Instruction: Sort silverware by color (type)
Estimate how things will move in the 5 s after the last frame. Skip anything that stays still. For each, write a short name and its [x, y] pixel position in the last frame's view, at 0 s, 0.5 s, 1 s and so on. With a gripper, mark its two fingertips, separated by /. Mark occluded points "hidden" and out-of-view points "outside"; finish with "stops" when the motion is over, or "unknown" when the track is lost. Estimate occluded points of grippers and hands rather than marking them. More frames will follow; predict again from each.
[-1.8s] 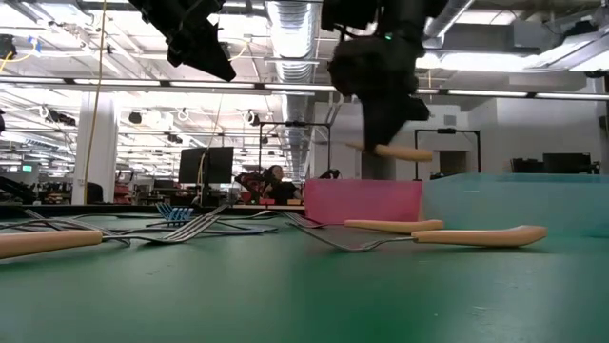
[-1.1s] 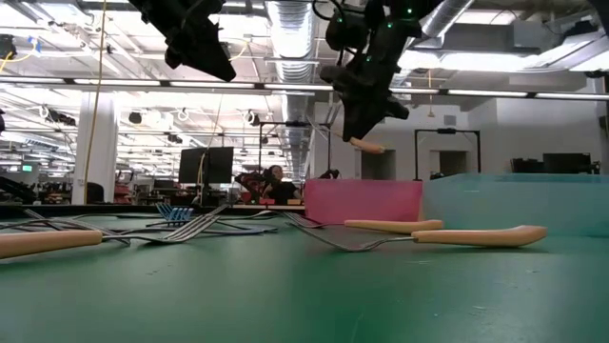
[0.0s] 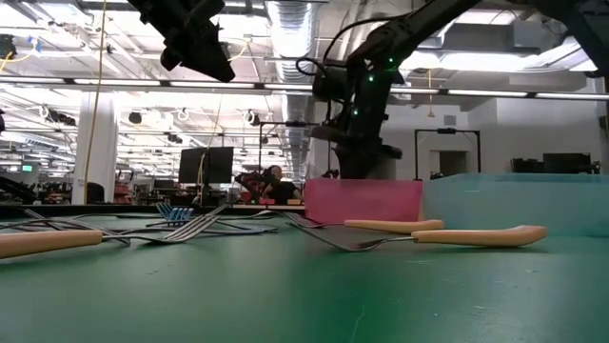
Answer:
robot's left gripper: [229, 81]/[233, 79] [229, 81]/[233, 79] [229, 81]/[233, 79] [229, 81]/[233, 79] [229, 81]/[233, 79] [229, 81]/[233, 79] [219, 91]/[222, 89] [194, 108]/[194, 105] [179, 165]/[182, 164] [193, 199]/[205, 198] [192, 205]/[207, 203]
robot's right gripper: [343, 191]/[349, 192] [344, 199]/[350, 200] [350, 211]/[355, 211] [354, 222]/[360, 222] [356, 223]/[363, 222] [352, 221]/[363, 220] [358, 197]/[369, 197] [353, 172]/[362, 173] stops

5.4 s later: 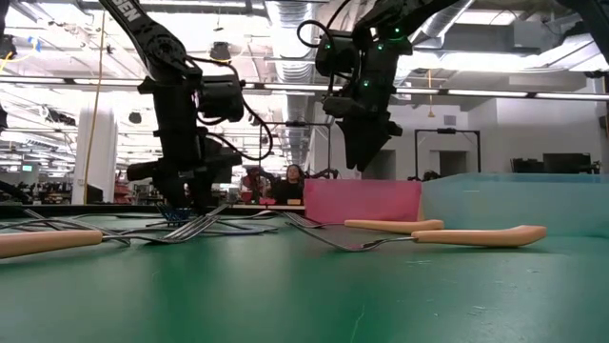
shiny metal fork: [188, 217] [167, 213] [208, 143] [249, 50] [269, 10] [273, 10] [275, 7] [278, 6] [281, 6] [285, 11] [289, 21]
blue metal fork: [192, 219] [152, 216] [148, 216] stops
robot's left gripper: [186, 224]/[201, 223] [190, 224]/[191, 224] [226, 155]/[226, 155] [263, 29]/[263, 29] outside outside outside outside outside outside outside
robot's right gripper: [350, 169]/[360, 171] [347, 168]/[356, 170] [332, 147]/[342, 151] [310, 54]/[316, 64] outside outside outside outside outside outside [272, 1]/[273, 3]

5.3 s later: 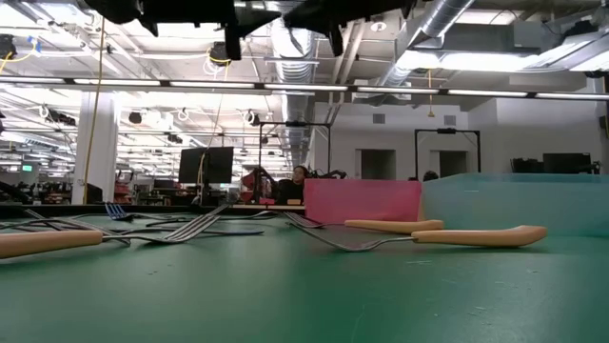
shiny metal fork: [291, 27] [337, 81] [390, 130] [423, 168] hidden hidden hidden hidden hidden hidden hidden
robot's left gripper: [279, 14]/outside [257, 53]/[262, 39] [246, 78]/[253, 67] [242, 85]/[249, 74] [239, 87]/[247, 77] stops
robot's right gripper: [284, 22]/[284, 24] [329, 86]/[330, 88] [394, 140]/[395, 140] [439, 180]/[440, 179] [478, 195]/[478, 195] [485, 208]/[485, 208] [477, 214]/[477, 214] [478, 215]/[479, 214] [476, 221]/[476, 220] [473, 225]/[473, 223] [473, 225]/[474, 224]

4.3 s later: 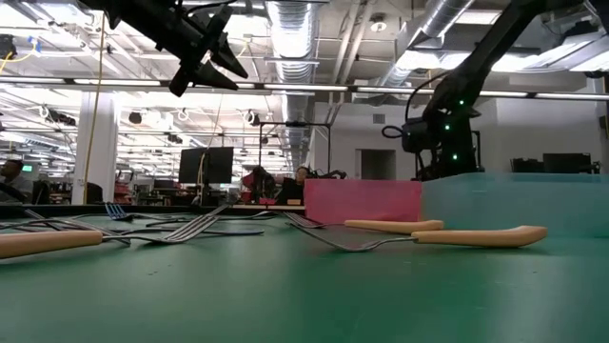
robot's left gripper: [238, 88]/[246, 78] [238, 88]/[246, 78] [238, 88]/[246, 78] [238, 88]/[246, 78] [239, 88]/[247, 78] [239, 87]/[247, 77] [247, 79]/[252, 66] [253, 61]/[255, 45] [247, 47]/[246, 27] [219, 109]/[224, 99] [224, 162]/[228, 156]
robot's right gripper: [473, 224]/[474, 223] [473, 225]/[474, 224] [471, 223]/[473, 220] [469, 222]/[471, 220] [473, 215]/[475, 214] [452, 188]/[455, 187] [411, 124]/[414, 127] [433, 1]/[434, 7] outside [486, 6]/[488, 15] [480, 12]/[481, 22]

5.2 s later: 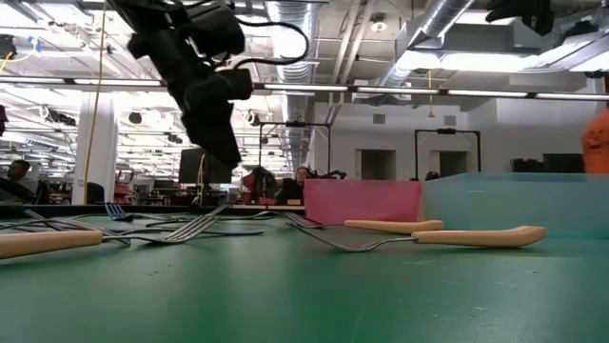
dark metal fork: [240, 218] [240, 218] [240, 218] [238, 218] [243, 189] [265, 117] [291, 47] [301, 19] stops
robot's left gripper: [237, 168]/[240, 163] [253, 197]/[252, 200] [250, 218]/[248, 222] [244, 222]/[244, 222] [244, 202]/[244, 202] [292, 81]/[292, 81] [305, 17]/[305, 17] [305, 11]/[305, 11] stops
robot's right gripper: [480, 10]/[481, 20] [480, 10]/[481, 20] [480, 10]/[481, 20] [481, 11]/[481, 21] [481, 11]/[482, 21] [465, 9]/[465, 19] outside/[409, 5] outside/[339, 21] outside/[300, 9] outside/[294, 4] outside

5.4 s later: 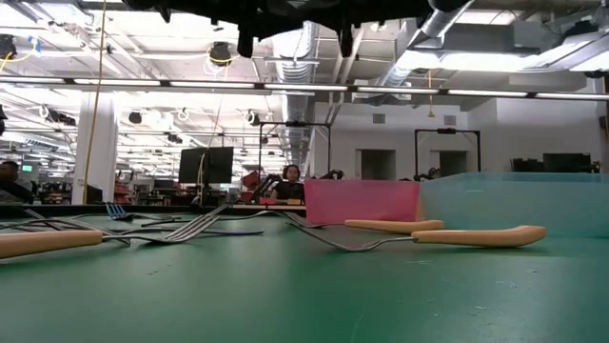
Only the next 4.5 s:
dark metal fork: [306, 21] [365, 57] [469, 110] [523, 154] [529, 177] hidden hidden hidden hidden hidden
robot's left gripper: [302, 26]/[304, 20] [293, 60]/[299, 50] [288, 73]/[294, 63] [286, 75]/[292, 65] [285, 77]/[291, 68] [283, 78]/[289, 70] stops
robot's right gripper: [297, 11]/[298, 12] [353, 65]/[354, 66] [455, 104]/[455, 105] [517, 169]/[517, 169] [523, 194]/[523, 194] [529, 203]/[529, 203] [534, 210]/[535, 210] [523, 216]/[524, 216] [532, 237]/[533, 236] [525, 231]/[527, 229]

